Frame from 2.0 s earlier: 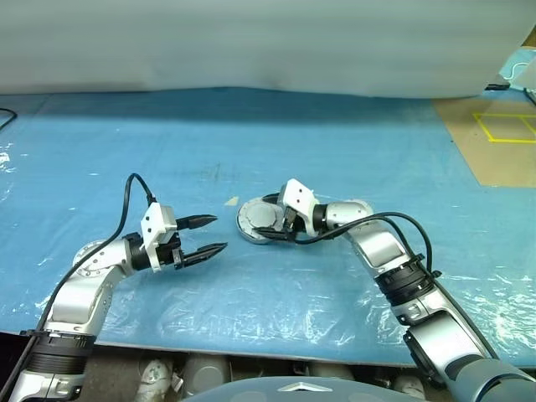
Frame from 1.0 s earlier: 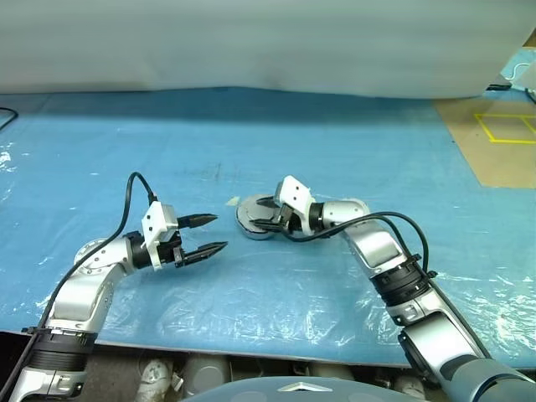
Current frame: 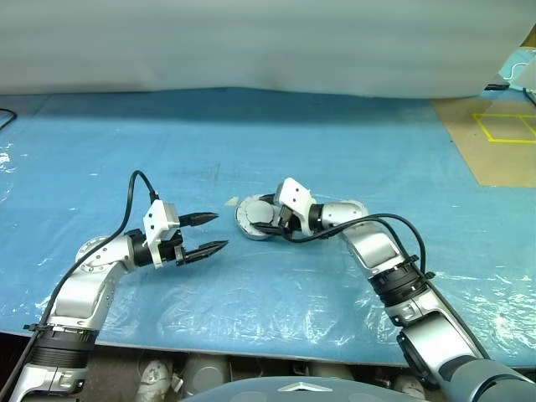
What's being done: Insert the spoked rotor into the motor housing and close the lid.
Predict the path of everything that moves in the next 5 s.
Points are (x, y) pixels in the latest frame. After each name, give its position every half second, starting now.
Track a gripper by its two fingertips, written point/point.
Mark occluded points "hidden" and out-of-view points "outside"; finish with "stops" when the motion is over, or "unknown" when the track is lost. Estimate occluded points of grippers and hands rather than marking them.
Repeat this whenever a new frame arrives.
left gripper: (219, 215)/(229, 241) (219, 214)/(229, 240) (221, 214)/(230, 241) (222, 214)/(231, 240) (222, 214)/(231, 240) (223, 214)/(231, 241) (223, 215)/(231, 241) (223, 216)/(231, 242) (228, 213)/(234, 233) (240, 204)/(242, 209) (243, 206)/(244, 208)

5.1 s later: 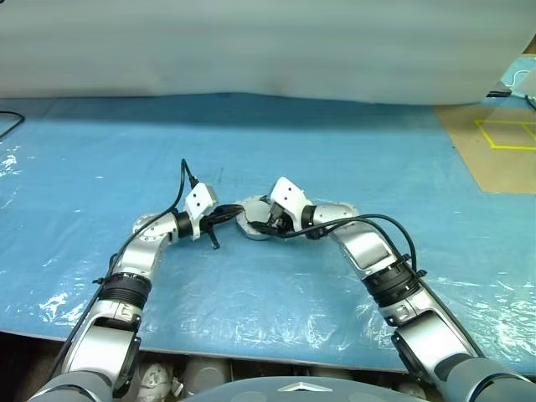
round silver lid: (258, 215) (260, 215) (262, 213) (261, 211) (256, 209) (250, 210) (243, 209) (241, 199) (239, 162) (238, 144) (234, 141)
silver motor housing: (258, 220) (260, 220) (262, 218) (261, 217) (256, 215) (250, 215) (244, 213) (242, 204) (239, 167) (238, 150) (234, 147)
left gripper: (243, 207)/(245, 209) (245, 206)/(246, 209) (245, 206)/(247, 209) (245, 206)/(247, 209) (240, 204)/(241, 207) (234, 202)/(236, 203) (227, 193)/(229, 195) (212, 166)/(213, 170) (209, 150)/(206, 160) (218, 144)/(220, 161) (232, 136)/(233, 158)
right gripper: (247, 222)/(260, 199) (252, 222)/(269, 194) (290, 203)/(311, 191) (274, 212)/(279, 218) (260, 209)/(266, 216) (261, 210)/(265, 217) (256, 207)/(260, 214) (255, 196)/(259, 205) (256, 158)/(259, 170) (257, 142)/(260, 155) (254, 139)/(257, 151)

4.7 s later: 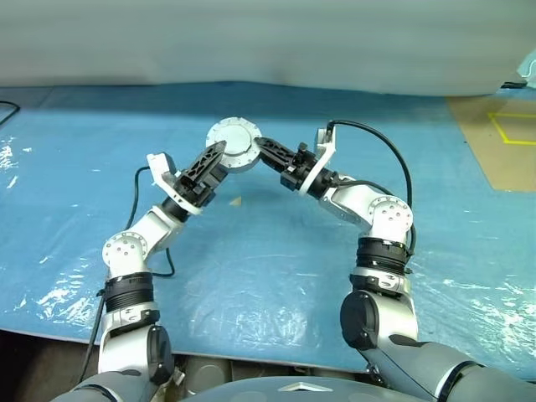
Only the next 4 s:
round silver lid: (234, 142) (235, 141) (236, 141) (213, 148) (182, 157) (162, 164) (166, 162) (157, 165) (148, 168)
silver motor housing: (234, 147) (235, 147) (236, 146) (213, 153) (183, 162) (163, 169) (167, 168) (158, 170) (149, 173)
left gripper: (226, 141)/(229, 163) (236, 133)/(236, 155) (246, 126)/(244, 146) (221, 134)/(221, 152) (190, 144)/(192, 159) (173, 149)/(174, 166) (135, 121)/(113, 134) (194, 106)/(166, 90) (255, 194)/(234, 173)
right gripper: (254, 138)/(256, 152) (255, 139)/(258, 151) (255, 140)/(260, 151) (258, 143)/(263, 153) (261, 146)/(265, 155) (260, 150)/(265, 158) (284, 151)/(290, 157) (326, 143)/(346, 137) (315, 190)/(337, 179)

